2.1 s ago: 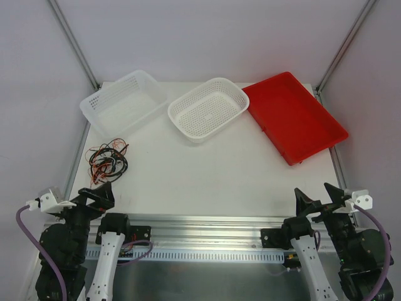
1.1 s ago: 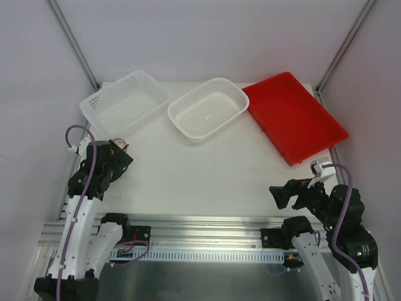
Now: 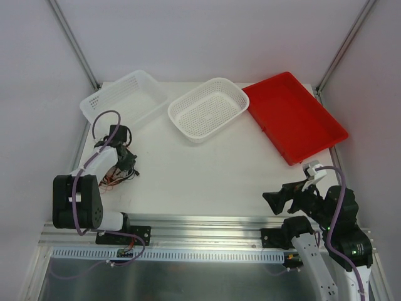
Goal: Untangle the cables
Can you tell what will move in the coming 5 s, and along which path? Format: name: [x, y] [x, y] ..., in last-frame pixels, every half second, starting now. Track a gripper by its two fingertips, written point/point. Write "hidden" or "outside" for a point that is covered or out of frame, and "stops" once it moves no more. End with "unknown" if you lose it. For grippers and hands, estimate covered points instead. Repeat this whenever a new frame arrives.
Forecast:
black cable bundle: [118, 167] [174, 169] [202, 178] [202, 178] [202, 178] [202, 178] [202, 178] [203, 178] [214, 169] [223, 167] [232, 169]
thin white wire: [117, 172] [173, 172] [200, 179] [200, 179] [200, 179] [200, 179] [200, 179] [200, 179] [196, 162] [178, 136] [154, 107]
thin orange wire: [115, 172] [172, 171] [200, 176] [200, 176] [200, 176] [200, 176] [200, 176] [201, 175] [208, 166] [215, 165] [222, 167]
thin orange wire: [117, 170] [175, 169] [206, 174] [206, 174] [206, 174] [206, 174] [206, 174] [206, 174] [212, 167] [220, 166] [228, 167]
robot's left gripper: [131, 167]/[132, 167] [185, 173]/[186, 173] [196, 184]/[213, 192] [181, 178]/[200, 180] [188, 180]/[204, 182] [197, 183]/[208, 179] [203, 180]/[204, 180] [206, 179]/[206, 179] [187, 151]/[188, 150] [162, 117]/[163, 117] [144, 89]/[145, 89]
robot's right gripper: [264, 193]/[283, 185] [260, 194]/[278, 186] [254, 194]/[270, 190] [240, 187]/[256, 183] [235, 178]/[252, 176] [237, 173]/[255, 172] [229, 172]/[246, 170] [208, 175]/[221, 173] [223, 169]/[224, 169] [242, 171]/[243, 171] [248, 173]/[249, 173]

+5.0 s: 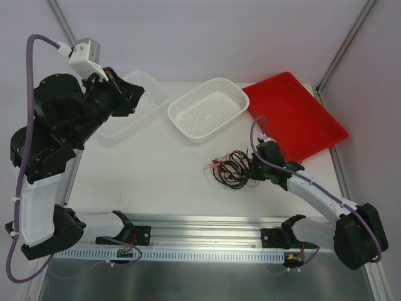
thin white wire: [152, 105] [136, 127] [149, 122] [125, 94] [129, 72] [143, 55] [140, 51] [125, 47] [122, 83] [122, 111] [122, 114]
robot's left gripper: [141, 88]/[142, 88] [146, 99]/[147, 99] [141, 82]/[142, 82] [126, 40]/[127, 40] [122, 29]/[123, 29] [139, 34]/[140, 34] [138, 26]/[139, 26] [120, 9]/[121, 9] [117, 34]/[117, 34] [124, 98]/[130, 95] [114, 103]/[133, 92]
robot's right gripper: [248, 173]/[249, 174] [246, 176]/[254, 177] [240, 173]/[259, 170] [240, 179]/[258, 174] [238, 181]/[256, 176] [238, 181]/[256, 176] [238, 181]/[256, 177] [238, 182]/[256, 177] [238, 182]/[256, 178] [239, 184]/[256, 179] [242, 181]/[261, 177]

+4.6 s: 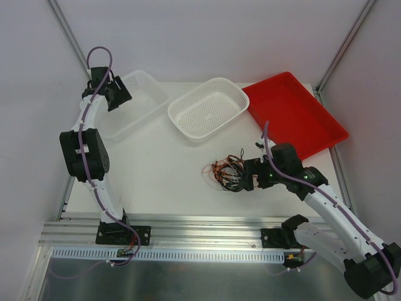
black cable bundle: [232, 173] [232, 173] [232, 173] [232, 173] [232, 173] [232, 173] [235, 174] [237, 176] stops
thin orange wire: [221, 169] [221, 169] [221, 169] [221, 169] [221, 169] [219, 163] [191, 146] [158, 128] [148, 131] [148, 140] [164, 161]
robot's left gripper: [119, 105]/[130, 99] [124, 110]/[143, 100] [177, 167]/[197, 170] [208, 156]/[222, 162] [221, 161]/[223, 163] [218, 150]/[219, 150] [164, 114]/[165, 114] [110, 89]/[112, 89] [71, 77]/[72, 77] [64, 76]/[66, 76] [130, 124]/[131, 124]
robot's right gripper: [239, 184]/[257, 179] [243, 179]/[262, 175] [241, 175]/[256, 173] [240, 178]/[252, 176] [238, 178]/[248, 177] [243, 179]/[243, 179] [248, 180]/[249, 180] [251, 181]/[251, 181] [254, 182]/[255, 182] [257, 182]/[258, 182] [247, 172]/[259, 171]

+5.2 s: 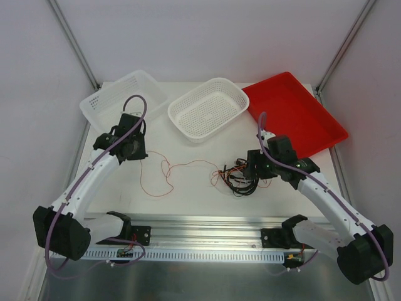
thin orange wire: [175, 174] [185, 177] [185, 177] [185, 177] [186, 172] [187, 163] [176, 167] [176, 173] [180, 175] [189, 166] [195, 123]
robot's left gripper: [140, 155]/[142, 155] [150, 162]/[171, 154] [190, 164]/[210, 155] [207, 168]/[220, 162] [213, 165]/[214, 165] [194, 131]/[195, 130] [174, 139]/[174, 139] [166, 167]/[174, 165] [165, 174]/[183, 171] [177, 172]/[178, 172] [182, 126]/[183, 126]
robot's right gripper: [244, 174]/[257, 172] [243, 177]/[259, 176] [242, 179]/[260, 178] [240, 179]/[258, 179] [241, 181]/[253, 181] [247, 183]/[249, 183] [249, 183]/[250, 183] [250, 184]/[252, 184] [249, 184]/[254, 184] [246, 183]/[260, 183] [247, 177]/[268, 176]

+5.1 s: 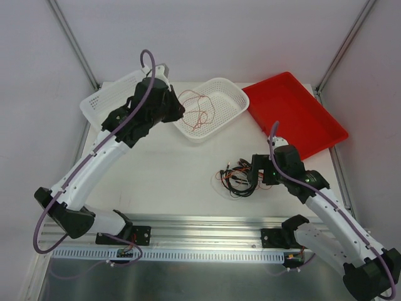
thin orange wire: [197, 111] [203, 106] [208, 110] stops
thin orange wire: [234, 174] [234, 174] [234, 174] [234, 174] [235, 173] [235, 172] [228, 157] [169, 123] [150, 116] [176, 102] [187, 100]
robot's left gripper: [183, 109]/[184, 109] [194, 74]/[195, 74] [185, 99]/[205, 97] [192, 136]/[214, 140] [220, 159]/[232, 172] [234, 171]/[235, 172] [229, 151]/[230, 152] [168, 93]/[169, 93] [143, 86]/[144, 87] [172, 75]/[173, 75] [187, 48]/[188, 48]
robot's right gripper: [249, 176]/[269, 175] [251, 177]/[272, 176] [252, 178]/[272, 176] [249, 175]/[266, 174] [251, 181]/[266, 182] [251, 182]/[263, 184] [251, 185]/[253, 185] [254, 185]/[255, 185] [254, 185]/[258, 186] [251, 175]/[269, 177] [253, 175]/[272, 177]

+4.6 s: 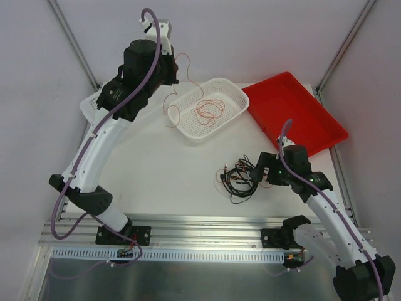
thin orange wire: [182, 93] [188, 102] [194, 112] [198, 114] stops
robot's left gripper: [176, 66]/[177, 66] [192, 51]/[193, 51] [198, 83]/[204, 84] [190, 109]/[210, 116] [213, 160]/[228, 172] [228, 174]/[237, 185] [233, 176]/[234, 176] [231, 168]/[231, 169] [216, 167]/[217, 167] [222, 182]/[229, 186] [221, 173]/[230, 178]
robot's right gripper: [251, 174]/[270, 177] [253, 176]/[272, 178] [253, 177]/[272, 178] [252, 176]/[271, 178] [253, 176]/[267, 179] [253, 177]/[267, 179] [253, 178]/[266, 180] [250, 180]/[256, 181] [253, 181]/[253, 181] stops

